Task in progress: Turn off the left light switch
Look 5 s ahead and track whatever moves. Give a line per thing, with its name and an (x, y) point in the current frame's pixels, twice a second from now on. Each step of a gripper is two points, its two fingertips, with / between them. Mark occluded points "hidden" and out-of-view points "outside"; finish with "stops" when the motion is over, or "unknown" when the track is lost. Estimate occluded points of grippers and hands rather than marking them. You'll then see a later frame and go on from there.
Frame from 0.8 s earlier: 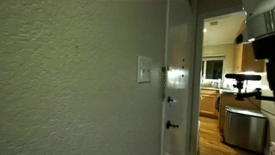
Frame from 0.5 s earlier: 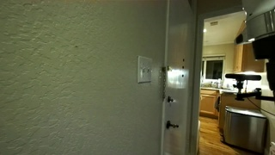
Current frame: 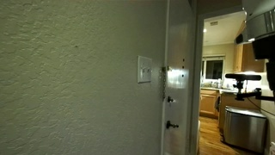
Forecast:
gripper: outside outside (247, 106)/(242, 114) (216, 104)/(207, 111) (211, 104)/(202, 110) (203, 103)/(193, 108) (181, 95)/(170, 98) (168, 83)/(158, 85) (159, 76)/(152, 76) (151, 69)/(148, 69) (147, 67)/(146, 67)

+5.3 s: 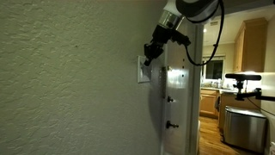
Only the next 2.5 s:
gripper: (146, 65)/(146, 65) (146, 68)/(145, 68) (147, 71)/(146, 72) (153, 74)/(152, 74) (173, 86)/(168, 87) (185, 103)/(177, 109)

